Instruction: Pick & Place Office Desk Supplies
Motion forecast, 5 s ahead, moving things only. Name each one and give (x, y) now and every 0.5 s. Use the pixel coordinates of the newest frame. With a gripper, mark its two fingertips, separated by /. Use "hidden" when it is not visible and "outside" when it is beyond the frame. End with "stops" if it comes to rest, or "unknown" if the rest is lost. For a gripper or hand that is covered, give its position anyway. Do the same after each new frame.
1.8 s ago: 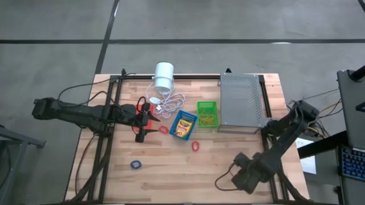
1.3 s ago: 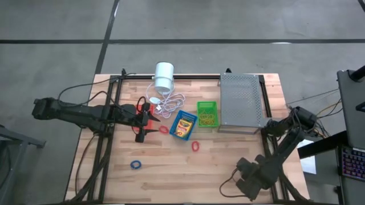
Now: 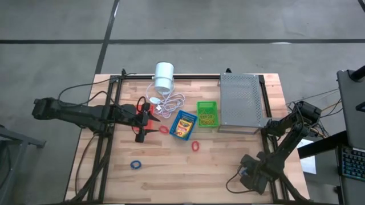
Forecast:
blue hair tie: (244, 171) hidden (229, 154) (222, 139) (218, 134) (214, 129) (204, 133) (195, 133) (190, 131) (181, 125) (169, 122)
robot's left gripper: (160, 121)/(159, 131) (160, 121)/(159, 131) (160, 121)/(159, 131) (160, 121)/(159, 131) (160, 121)/(159, 131) (159, 122)/(158, 131) (161, 121)/(160, 130) (161, 121)/(160, 130) (162, 119)/(162, 128) (168, 118)/(167, 127) (169, 117)/(169, 126)
robot's right gripper: (248, 171)/(249, 171) (243, 167)/(243, 167) (231, 153)/(231, 152) (224, 134)/(224, 133) (219, 126)/(219, 125) (217, 128)/(217, 127) (206, 132)/(206, 132) (198, 133)/(198, 133) (194, 131)/(194, 131) (184, 121)/(184, 121) (172, 121)/(172, 121)

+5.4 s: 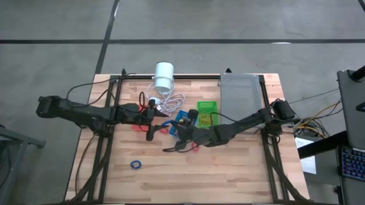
blue hair tie: (167, 122) (167, 122) (167, 122) (167, 121) (168, 122) (168, 122) (167, 120) (161, 115) (148, 116) (142, 119) (141, 121)
robot's left gripper: (169, 117)/(169, 126) (169, 117)/(169, 126) (169, 120)/(169, 123) (169, 121)/(169, 122) (169, 121)/(169, 122) (169, 121)/(169, 122) (169, 121)/(169, 122) (160, 113)/(160, 114) (148, 114)/(148, 115) (141, 117)/(141, 118) (142, 120)/(142, 121)
robot's right gripper: (171, 121)/(171, 121) (172, 121)/(172, 121) (172, 122)/(172, 122) (172, 122)/(172, 122) (172, 122)/(172, 122) (171, 125)/(173, 119) (171, 126)/(173, 119) (181, 123)/(185, 115) (193, 124)/(197, 117) (198, 123)/(203, 116) (199, 121)/(203, 114)

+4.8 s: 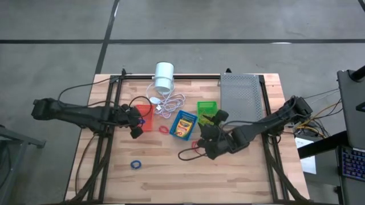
robot's left gripper: (139, 120)/(140, 121) (144, 120)/(145, 121) (145, 119)/(145, 120) (145, 119)/(145, 120) (145, 119)/(145, 120) (145, 119)/(145, 120) (145, 119)/(145, 120) (144, 119)/(145, 120) (144, 119)/(144, 121) (143, 118)/(145, 123) (147, 115)/(150, 121)

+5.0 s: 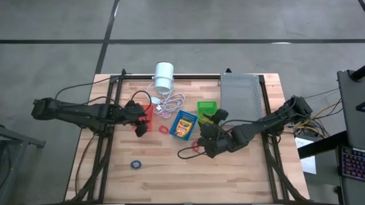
robot's left gripper: (147, 115)/(150, 121) (160, 121)/(160, 128) (165, 123)/(166, 129) (166, 126)/(167, 132) (167, 128)/(168, 134) (166, 128)/(167, 134) (166, 128)/(167, 134) (166, 127)/(166, 133) (164, 127)/(165, 133) stops

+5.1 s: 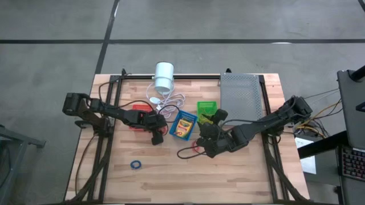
red hair tie: (164, 130) (163, 129) (163, 129) (163, 124) (157, 113) (144, 109) (140, 108) (145, 110) hidden hidden (141, 121)
robot's left gripper: (162, 128)/(163, 133) (162, 129)/(163, 131) (164, 130)/(164, 131) (166, 127)/(166, 127) (160, 115)/(160, 115) (147, 109)/(148, 110) (141, 112)/(141, 112) (143, 117)/(143, 117) (144, 120)/(144, 121) (142, 119)/(147, 121) (142, 118)/(148, 121)

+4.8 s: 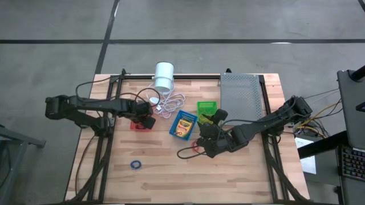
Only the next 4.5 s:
robot's left gripper: (142, 119)/(147, 122) (144, 114)/(149, 117) (150, 111)/(154, 115) (159, 109)/(163, 114) (165, 120)/(169, 125) (162, 121)/(167, 126) (150, 146)/(156, 151) (136, 163)/(143, 164) (139, 166)/(145, 166) (138, 162)/(143, 163)

